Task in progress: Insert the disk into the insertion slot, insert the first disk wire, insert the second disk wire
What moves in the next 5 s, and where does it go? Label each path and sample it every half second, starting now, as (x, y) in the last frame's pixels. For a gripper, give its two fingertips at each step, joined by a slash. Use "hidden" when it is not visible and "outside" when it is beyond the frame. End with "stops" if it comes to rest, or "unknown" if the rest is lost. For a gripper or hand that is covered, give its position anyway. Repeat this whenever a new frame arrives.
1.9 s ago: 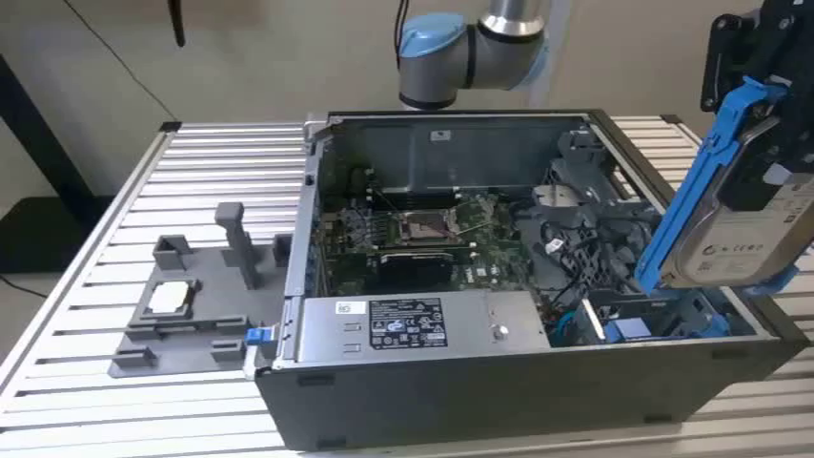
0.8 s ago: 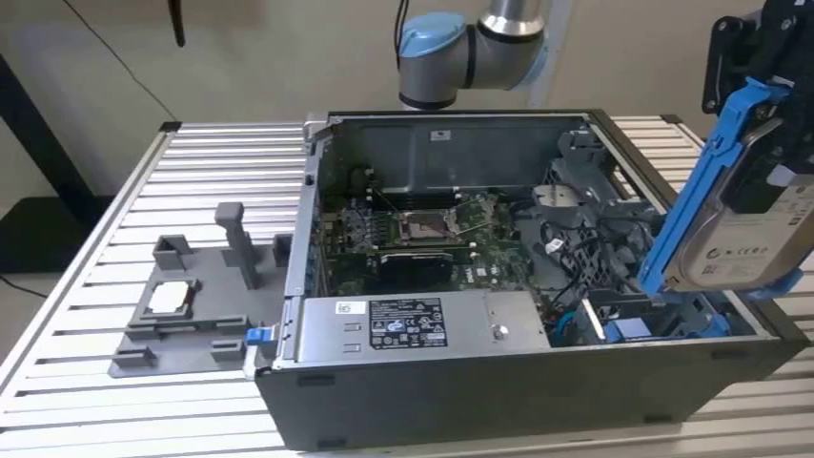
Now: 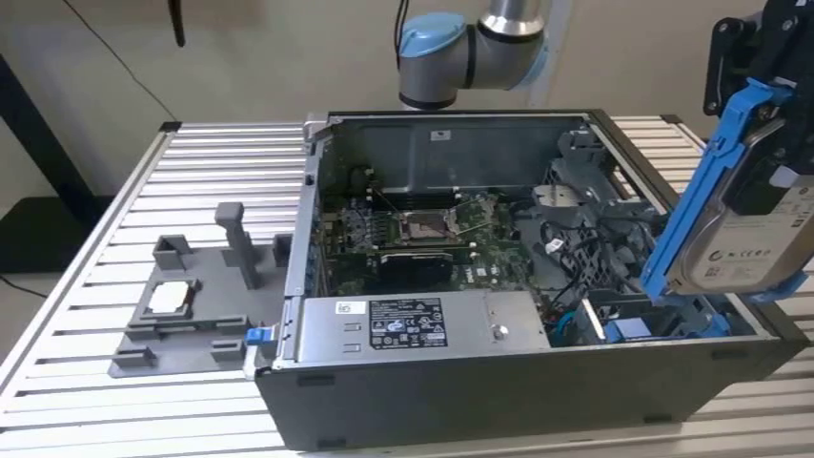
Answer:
hard disk in blue caddy: (769, 200) (771, 201) (773, 202) (774, 204) (776, 205) (779, 207) (782, 208) (781, 207) (768, 200) (754, 192) (745, 203)
gripper: (719, 194)/(745, 213) (721, 196)/(747, 215) (722, 197)/(749, 216) (724, 198)/(751, 217) (726, 199)/(753, 218) (727, 201)/(756, 219) (729, 202)/(758, 221) (729, 202)/(758, 220) (715, 190)/(739, 210) (707, 189)/(730, 210) (700, 199)/(722, 219)

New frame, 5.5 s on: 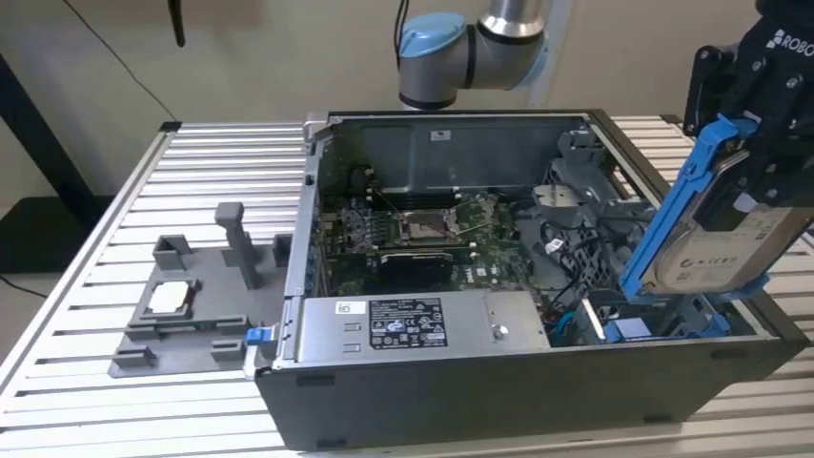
hard disk in blue caddy: (736, 214) (730, 221) (724, 225) (717, 228) (713, 231) (708, 234) (702, 238) (695, 243) (689, 247) (683, 254) (677, 260)
gripper: (693, 207)/(713, 228) (687, 215)/(706, 236) (682, 219)/(701, 240) (676, 219)/(694, 240) (674, 220)/(692, 240) (671, 223)/(688, 244) (665, 231)/(682, 251) (657, 233)/(673, 253) (653, 237)/(668, 258) (649, 243)/(664, 264) (645, 251)/(660, 271)

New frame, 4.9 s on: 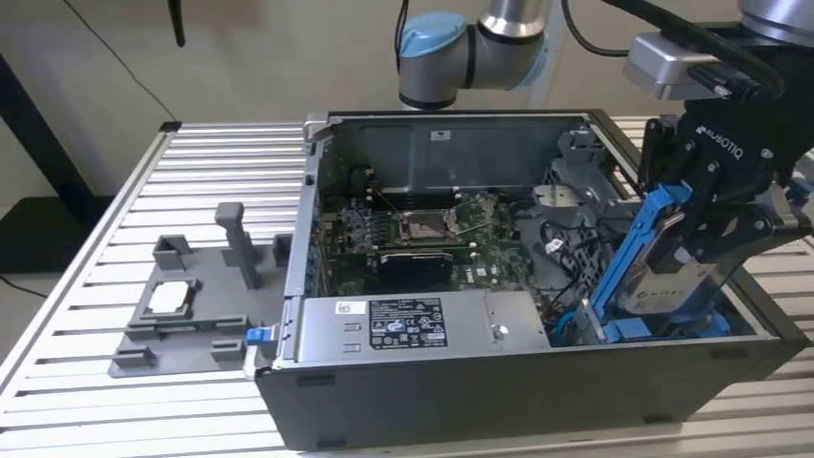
hard disk in blue caddy: (678, 260) (674, 264) (670, 268) (669, 270) (665, 275) stops
gripper: (645, 249)/(661, 269) (641, 256)/(656, 276) (640, 258)/(655, 278) (640, 258)/(654, 278) (637, 263)/(651, 283) (636, 264)/(651, 284) (634, 260)/(654, 287) (634, 259)/(654, 287) (630, 250)/(657, 288) (632, 256)/(646, 276) (631, 256)/(644, 276)

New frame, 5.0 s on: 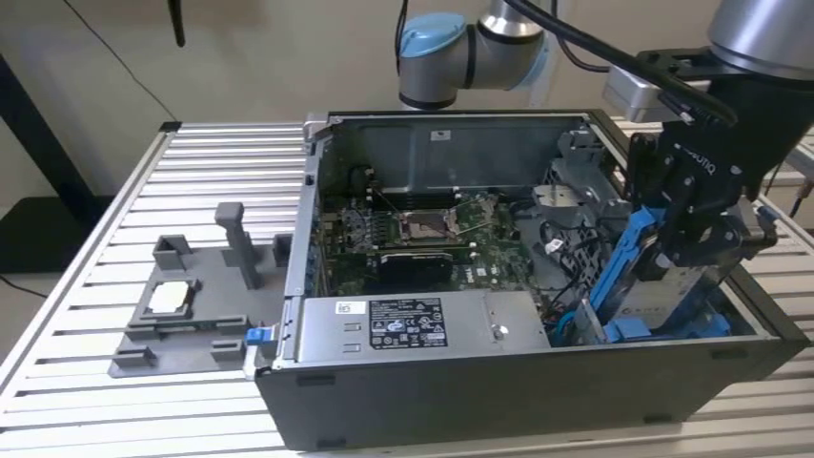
hard disk in blue caddy: (661, 280) (630, 327) (617, 346) stops
gripper: (631, 256)/(644, 276) (629, 252)/(647, 278) (632, 247)/(651, 273) (641, 244)/(660, 270) (644, 235)/(663, 261) (646, 225)/(665, 250) (647, 216)/(665, 240) (646, 213)/(664, 236) (646, 213)/(664, 235) (652, 221)/(657, 228) (652, 221)/(657, 228)

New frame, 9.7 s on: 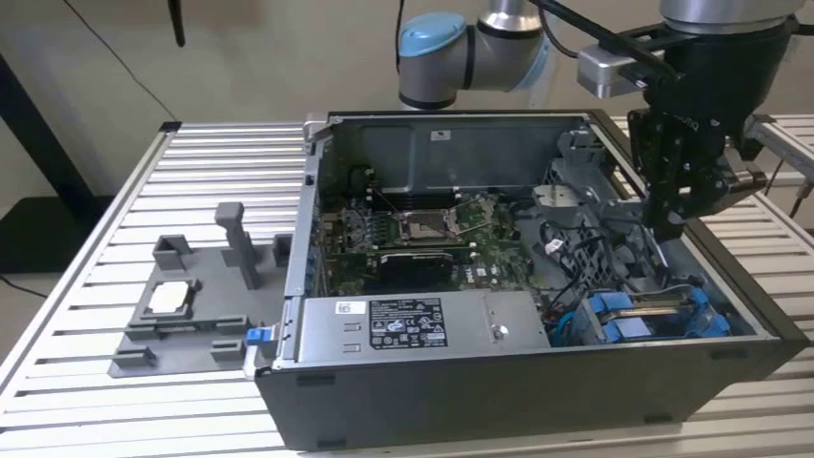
gripper: (653, 226)/(664, 238) (655, 223)/(665, 234) (658, 222)/(669, 233) (661, 223)/(672, 233) (660, 223)/(671, 233) (659, 222)/(670, 233) (659, 223)/(669, 233) (662, 228)/(667, 234) (670, 239)/(676, 245) (676, 251)/(683, 258) (681, 262)/(688, 269)

